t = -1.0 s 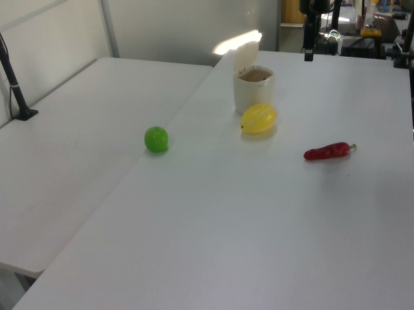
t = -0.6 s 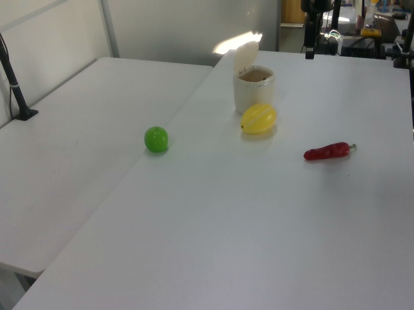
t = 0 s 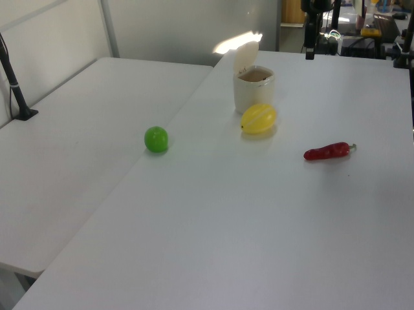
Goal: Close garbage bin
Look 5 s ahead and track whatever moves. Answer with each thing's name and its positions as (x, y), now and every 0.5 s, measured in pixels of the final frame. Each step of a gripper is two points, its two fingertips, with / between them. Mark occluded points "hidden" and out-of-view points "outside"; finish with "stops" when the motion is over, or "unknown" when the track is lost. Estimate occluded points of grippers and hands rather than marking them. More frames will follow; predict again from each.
white garbage bin lid: (246, 58) (246, 58) (246, 58) (246, 58) (246, 58) (246, 58) (246, 58) (246, 58) (247, 60) (252, 64) (253, 69)
gripper: (314, 46)/(309, 59) (312, 55)/(311, 57) (310, 55)/(310, 55) (293, 43)/(293, 43) (275, 30)/(275, 30) (261, 22)/(261, 22) (252, 28)/(252, 28) (249, 36)/(249, 36) (248, 45)/(248, 45) (255, 57)/(255, 57) (258, 66)/(258, 66)

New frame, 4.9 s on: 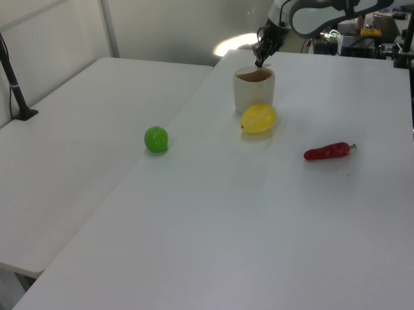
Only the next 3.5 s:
gripper: (258, 65)/(258, 65) (258, 72)/(258, 72) (259, 76)/(259, 76) (259, 76)/(259, 77) (259, 76)/(259, 76) (269, 65)/(269, 65) (280, 68)/(280, 68) (300, 62)/(299, 63)

